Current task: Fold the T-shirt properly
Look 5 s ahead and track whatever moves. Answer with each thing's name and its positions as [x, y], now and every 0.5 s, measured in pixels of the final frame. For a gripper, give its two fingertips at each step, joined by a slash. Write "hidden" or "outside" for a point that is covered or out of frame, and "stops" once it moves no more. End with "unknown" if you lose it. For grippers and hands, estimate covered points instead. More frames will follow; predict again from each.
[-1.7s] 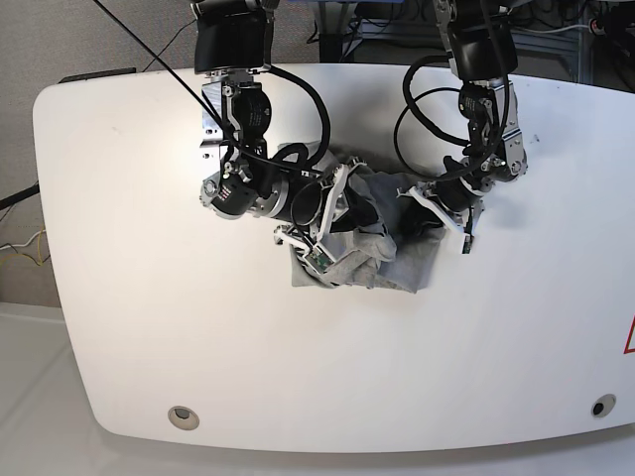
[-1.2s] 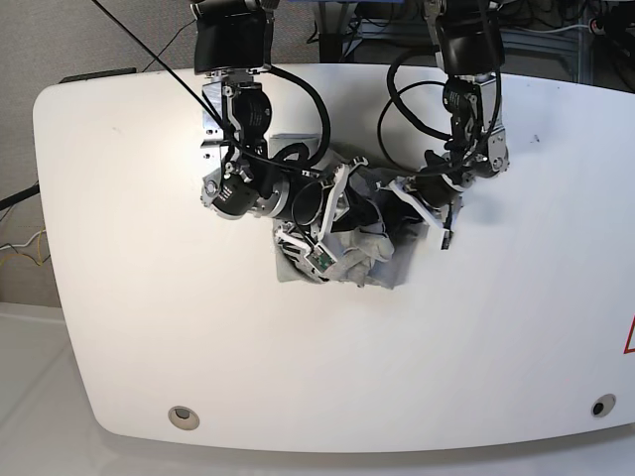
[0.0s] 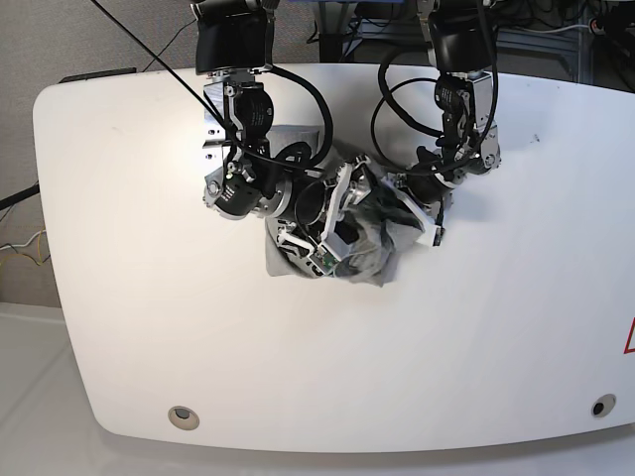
grey T-shirt with black lettering: [339, 207] [345, 206] [353, 206] [355, 206] [359, 206] stops
robot's left gripper: [380, 220]/[380, 220] [386, 220]/[385, 220] [404, 224]/[403, 224] [406, 230]/[405, 230] [420, 241]/[419, 241] [438, 273]/[437, 273] [466, 303]/[465, 303] [422, 303]/[421, 302] [407, 301]/[406, 301] [407, 298]/[406, 298] [407, 287]/[405, 287]
robot's right gripper: [390, 208]/[361, 233] [397, 202]/[355, 238] [397, 202]/[355, 238] [397, 205]/[356, 241] [395, 214]/[352, 249] [391, 216]/[348, 250] [363, 245]/[316, 274] [318, 252]/[310, 257] [315, 232]/[314, 232] [327, 219]/[327, 219] [326, 215]/[326, 215]

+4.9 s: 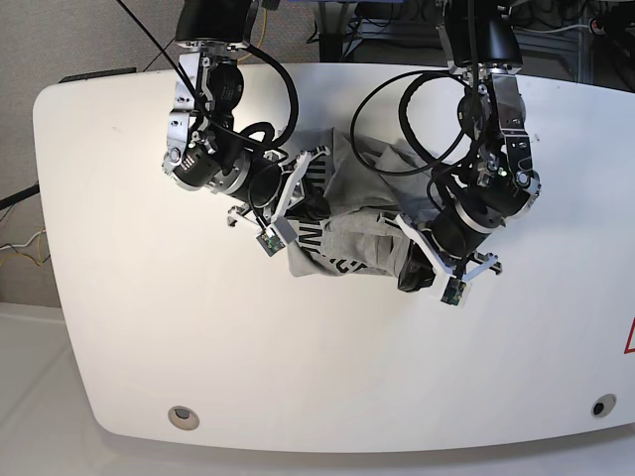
robot's left gripper: [407, 291]/[406, 291] [412, 287]/[410, 287] [417, 296]/[416, 296] [416, 296]/[415, 295] [415, 292]/[414, 292] [411, 287]/[410, 286] [405, 279]/[403, 279] [412, 272]/[411, 271] [422, 269]/[421, 269] [381, 200]/[379, 200] [380, 191]/[379, 191]
robot's right gripper: [326, 215]/[325, 215] [315, 205]/[314, 205] [319, 197]/[319, 198] [361, 186]/[360, 186] [400, 170]/[399, 170] [405, 180]/[404, 181] [392, 195]/[391, 196] [388, 205]/[388, 206] [389, 218]/[389, 219] [389, 289]/[389, 290] [357, 270]/[356, 270]

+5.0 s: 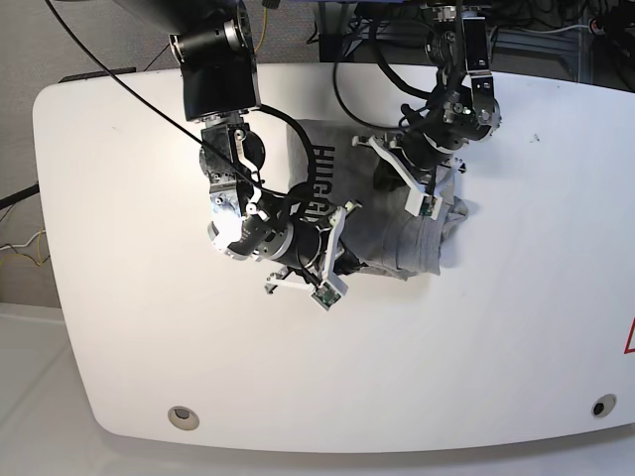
grey T-shirt with black lettering: [369, 199] [369, 199] [371, 199] [369, 199] [362, 197] [343, 198] [335, 193] [332, 190] stops
robot's left gripper: [380, 191]/[379, 191] [381, 185]/[380, 185] [375, 173]/[374, 173] [380, 172]/[379, 172] [413, 191]/[412, 191] [450, 215]/[449, 215] [435, 215]/[434, 215] [417, 229]/[416, 229] [397, 232]/[395, 232] [357, 195]/[356, 195] [355, 193]/[353, 192]
robot's right gripper: [357, 270]/[356, 270] [354, 253]/[354, 254] [368, 234]/[368, 234] [349, 235]/[348, 236] [321, 235]/[321, 235] [292, 222]/[292, 222] [290, 210]/[289, 210] [293, 239]/[292, 240] [290, 263]/[289, 264] [298, 272]/[297, 273] [310, 274]/[310, 275]

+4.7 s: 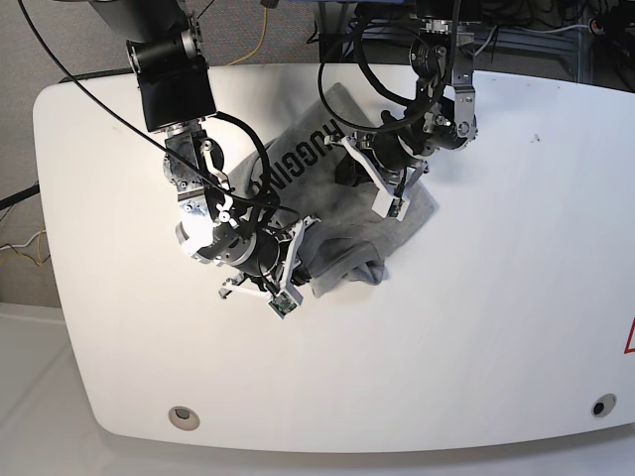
grey T-shirt with black lettering: [331, 190] [330, 190] [328, 192] [329, 200] [326, 204] [321, 204] stops
robot's left gripper: [345, 188]/[344, 188] [352, 189]/[351, 189] [351, 192]/[350, 191] [395, 212]/[394, 212] [439, 234]/[438, 234] [422, 230]/[421, 230] [423, 238]/[422, 238] [436, 246]/[435, 245] [468, 229]/[467, 228] [496, 197]/[495, 197] [522, 145]/[521, 144]
robot's right gripper: [306, 279]/[305, 280] [311, 270]/[311, 270] [300, 256]/[300, 256] [277, 250]/[276, 250] [266, 237]/[265, 237] [264, 238]/[263, 238] [268, 257]/[267, 257] [231, 265]/[231, 265] [157, 239]/[156, 240] [104, 183]/[103, 183] [70, 125]/[70, 125]

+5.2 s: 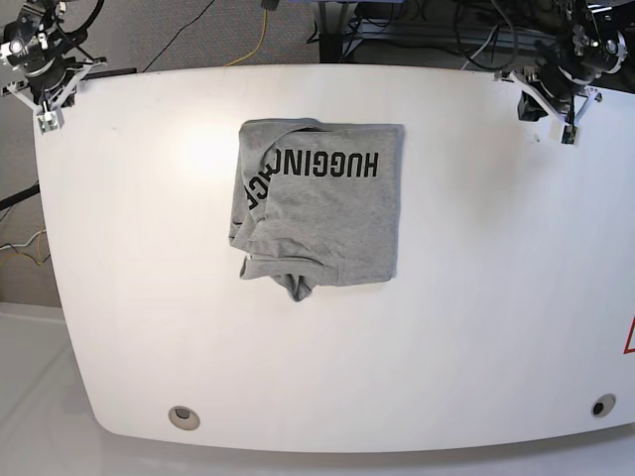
robot's left gripper: [526, 123]/[525, 123] [516, 70]/[515, 70] [496, 33]/[496, 33] [459, 6]/[458, 5] [452, 20]/[451, 20] [446, 42]/[445, 42] [435, 43]/[434, 43] [436, 41]/[435, 41] stops
robot's right gripper: [69, 108]/[69, 108] [95, 57]/[94, 57] [124, 7]/[123, 7] outside outside [234, 15]/[234, 15] [242, 14]/[241, 14] [237, 6]/[236, 6] [237, 8]/[236, 8] [245, 7]/[244, 7] [243, 7]/[242, 7]

